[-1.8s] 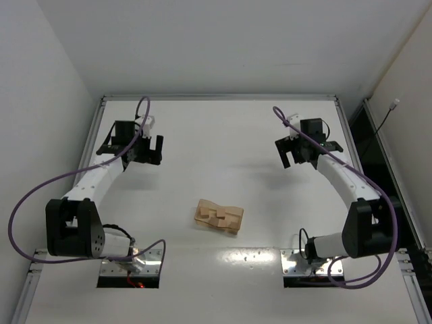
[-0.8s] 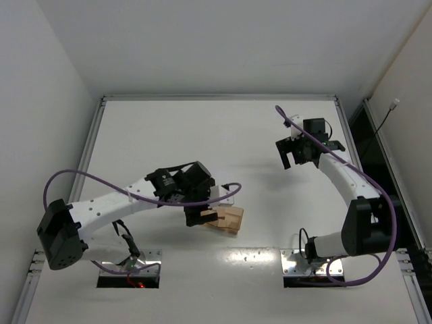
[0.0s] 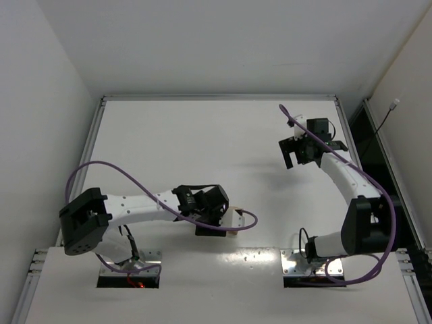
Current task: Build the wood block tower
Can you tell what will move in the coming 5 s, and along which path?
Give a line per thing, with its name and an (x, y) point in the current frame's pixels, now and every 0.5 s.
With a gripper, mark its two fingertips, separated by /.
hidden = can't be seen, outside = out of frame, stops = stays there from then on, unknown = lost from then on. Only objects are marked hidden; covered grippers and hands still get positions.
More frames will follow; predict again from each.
translucent amber container: (219, 216) (219, 215) (226, 201) (229, 188) (227, 182) (225, 180) (224, 178) (230, 163) (231, 165) (232, 170) (234, 167)
wooden cube: hidden hidden hidden (243, 184) (240, 178) (238, 177) (235, 173) (237, 153) (237, 158) (236, 164) (220, 162)
wooden cube: hidden hidden hidden (234, 187) (232, 183) (231, 182) (229, 177) (234, 161) (232, 166) (228, 172) (209, 164)
wooden cube: hidden hidden hidden (215, 192) (215, 189) (214, 187) (215, 184) (223, 171) (214, 171) (207, 176) (207, 177)
wooden cube with dark marking: hidden hidden hidden (230, 194) (225, 189) (224, 187) (223, 184) (230, 168) (227, 172) (219, 184) (210, 191)
wooden cube: hidden hidden hidden (221, 198) (218, 193) (217, 192) (217, 190) (225, 175) (223, 177) (208, 188) (183, 206)
robot's left gripper: (211, 218)/(210, 232) (210, 226)/(210, 227) (224, 215)/(224, 215) (225, 194)/(225, 194) (226, 182)/(226, 182) (220, 182)/(220, 182) (223, 175)/(223, 175) (229, 156)/(229, 156) (229, 162)/(229, 162) (231, 168)/(231, 168) (231, 165)/(231, 165)
robot's right gripper: (286, 162)/(307, 154) (285, 163)/(306, 155) (284, 164)/(305, 156) (283, 166)/(303, 159) (282, 169)/(302, 162) stops

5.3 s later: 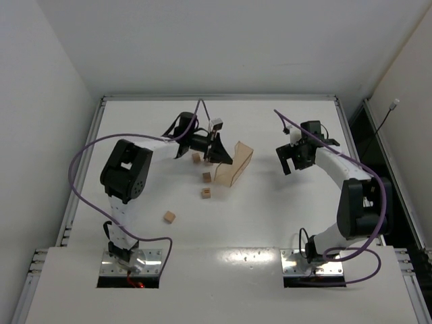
translucent amber container: (234, 165) (174, 126) (128, 127) (120, 128) stops
robot's left gripper: (233, 162)/(233, 162) (187, 124)/(187, 124) (126, 131)/(126, 131) (127, 130)/(128, 129) (124, 136)/(137, 135) (135, 119)/(152, 122) (166, 159)/(173, 162) (193, 157)/(200, 160) (207, 157)/(217, 160) (208, 158)/(218, 161) (207, 161)/(217, 164)
robot's right gripper: (284, 171)/(304, 164) (284, 169)/(304, 161) (279, 166)/(298, 158) (278, 167)/(298, 158) (278, 167)/(298, 159) (270, 169)/(288, 159) (238, 157)/(254, 147) (245, 158)/(263, 150) (271, 152)/(292, 148) stops

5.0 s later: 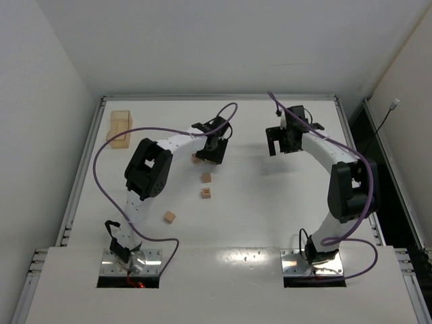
wooden cube: (209, 161) (211, 159) (208, 154) (201, 145) (186, 145) (193, 162) (208, 185) (211, 169) (211, 171) (212, 167) (212, 166)
wooden cube: (196, 157) (196, 157) (196, 157) (195, 157) (195, 158) (197, 168) (198, 184) (196, 187) stops
wooden cube: (207, 177) (207, 177) (207, 177) (207, 177) (207, 177) (208, 177) (221, 184) stops
robot's left gripper: (207, 161)/(217, 163) (209, 160)/(217, 162) (209, 158)/(216, 160) (200, 148)/(207, 150) (185, 147)/(192, 148) (190, 162)/(197, 164) (208, 184)/(214, 188) (211, 166)/(217, 169) (209, 171)/(215, 174) (211, 169)/(216, 172) (211, 167)/(216, 171)

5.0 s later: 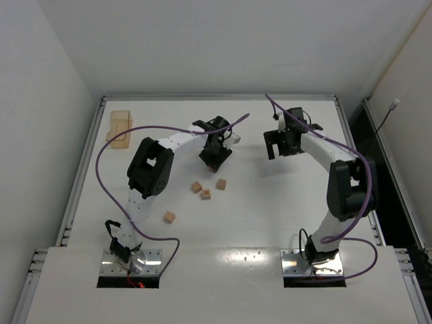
robot's left gripper: (211, 167)/(215, 171) (207, 164)/(217, 173) (205, 161)/(219, 174) (213, 131)/(231, 142) (165, 114)/(188, 117) (147, 141)/(169, 141) (148, 140)/(170, 140) stops
robot's right gripper: (270, 158)/(290, 154) (269, 158)/(289, 154) (269, 158)/(289, 154) (269, 158)/(289, 154) (235, 183)/(248, 170) (221, 177)/(233, 162) (218, 185)/(225, 172) (222, 188)/(226, 175) (222, 187)/(225, 175) (222, 187)/(223, 178) (222, 186)/(222, 182)

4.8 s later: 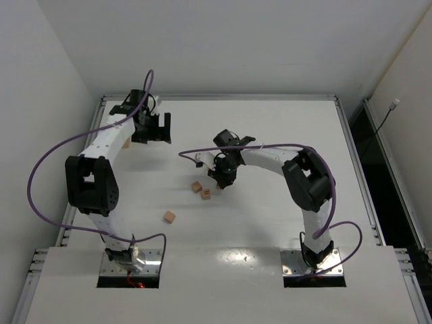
wooden cube: (221, 184) (222, 181) (215, 158) (214, 157) (213, 158) stops
robot's right gripper: (221, 185)/(222, 183) (223, 182)/(224, 179) (215, 154)/(215, 151) (216, 160)/(216, 156) (215, 160)/(215, 157) (212, 162)/(212, 158) (212, 163)/(212, 159) (212, 163)/(212, 159) (213, 165)/(213, 158) (213, 169)/(214, 158) (213, 169)/(216, 152)

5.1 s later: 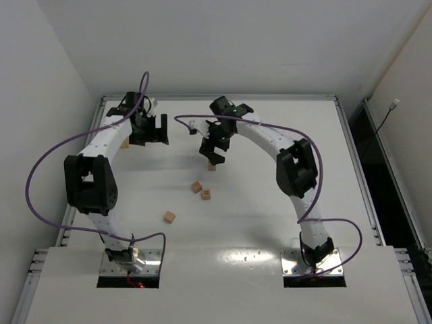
wooden cube: (196, 187) (196, 187) (196, 187) hidden hidden hidden (198, 188) hidden (206, 154) (208, 154) (211, 157)
robot's left gripper: (148, 145)/(168, 143) (155, 155)/(175, 157) (184, 180)/(196, 191) (188, 180)/(197, 190) (191, 184)/(199, 194) (195, 187)/(200, 193) (196, 183)/(199, 186) (210, 140)/(212, 145) (205, 153)/(207, 157) (207, 154)/(208, 157) (209, 157)/(210, 160)
robot's right gripper: (212, 164)/(215, 146) (236, 153)/(245, 133) (275, 168)/(294, 157) (276, 162)/(295, 153) (276, 164)/(296, 156) (276, 165)/(295, 157) (275, 165)/(294, 158) (274, 165)/(291, 157) stops

